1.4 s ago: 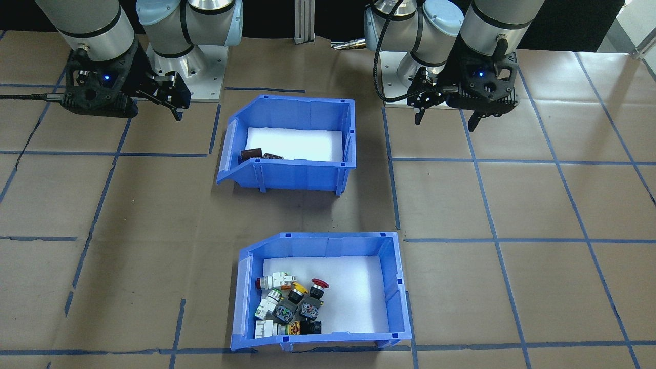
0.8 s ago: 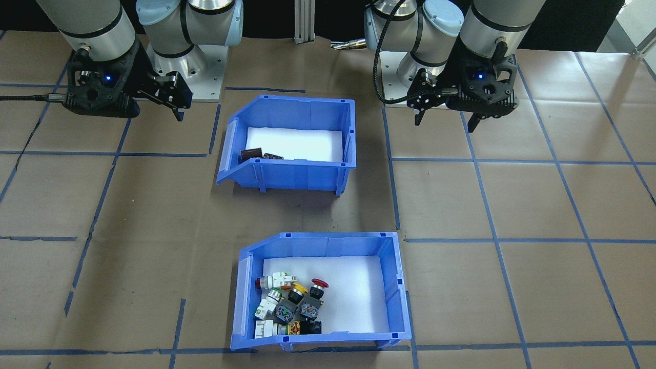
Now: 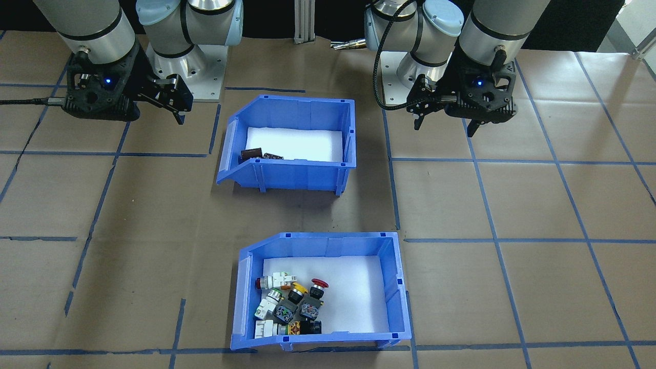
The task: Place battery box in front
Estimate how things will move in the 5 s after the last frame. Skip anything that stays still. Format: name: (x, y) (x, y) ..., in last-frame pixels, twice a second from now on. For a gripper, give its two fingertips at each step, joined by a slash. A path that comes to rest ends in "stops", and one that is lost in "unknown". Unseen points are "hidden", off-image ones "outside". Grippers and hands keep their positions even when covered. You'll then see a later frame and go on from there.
blue bin with push buttons: (321, 291) (321, 291) (321, 291) (321, 291) (321, 291) (321, 291) (321, 291) (321, 291) (321, 289) (320, 287) (307, 298)
left gripper: (129, 119)/(181, 124) (137, 174)/(189, 167) (145, 230)/(197, 210) (164, 275)/(216, 246) (218, 283)/(273, 256) (262, 282)/(308, 256) (299, 274)/(325, 249) (336, 265)/(343, 241) (343, 258)/(345, 242) (341, 253)/(342, 245) (328, 259)/(329, 250)
right gripper: (416, 129)/(469, 136) (414, 129)/(466, 131) (412, 129)/(462, 126) (405, 126)/(452, 117) (381, 110)/(422, 96) (363, 102)/(394, 85) (349, 100)/(370, 84) (336, 99)/(346, 82) (328, 104)/(333, 93) (323, 111)/(324, 105) (321, 115)/(322, 109)

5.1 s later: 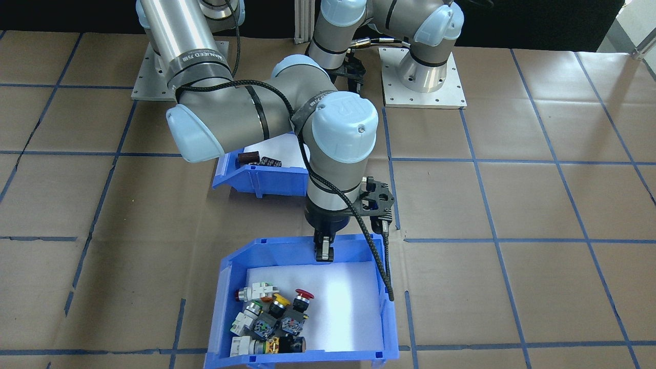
blue bin with dark batteries: (287, 150) (316, 163) (345, 175) (345, 220) (327, 267) (294, 307) (278, 313) (268, 307) (261, 302) (264, 300) (267, 298)
blue bin with push buttons: (303, 301) (212, 282) (121, 263) (98, 234) (97, 209) (102, 195) (121, 182) (144, 170) (169, 160) (199, 158) (228, 157)
left gripper: (324, 260)/(325, 252) (222, 240)/(224, 232) (121, 220)/(124, 212) (92, 191)/(95, 185) (90, 167)/(93, 161) (97, 155)/(100, 149) (120, 144)/(122, 138) (150, 133)/(152, 126) (180, 124)/(181, 118) (211, 123)/(212, 117) (242, 122)/(243, 116)
right gripper: (321, 116)/(322, 110) (339, 126)/(341, 119) (357, 136)/(360, 129) (356, 178)/(359, 171) (340, 225)/(342, 217) (309, 265)/(309, 256) (294, 272)/(292, 263) (285, 267)/(283, 257) (284, 259)/(283, 249) (308, 242)/(313, 227) (331, 225)/(344, 206)

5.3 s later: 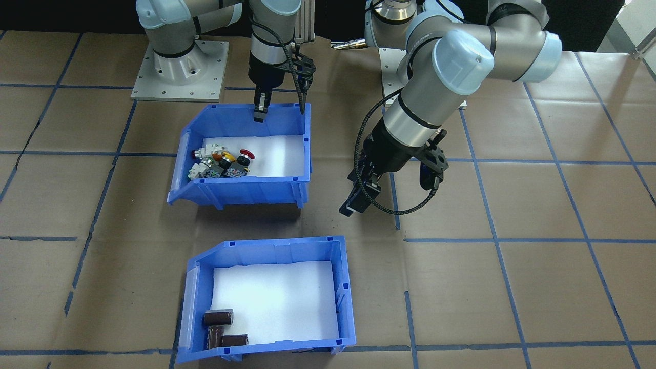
blue bin with push buttons: (244, 156) (254, 155) (265, 155) stops
left gripper: (259, 122)/(260, 116) (269, 123)/(270, 116) (279, 123)/(280, 117) (278, 129)/(284, 111) (235, 130)/(258, 113) (189, 131)/(230, 116) (153, 129)/(205, 120) (129, 124)/(181, 126) stops
right gripper: (344, 215)/(361, 195) (372, 184)/(407, 167) (399, 153)/(452, 140) (414, 139)/(468, 139) (410, 134)/(463, 135) (406, 130)/(458, 131) stops

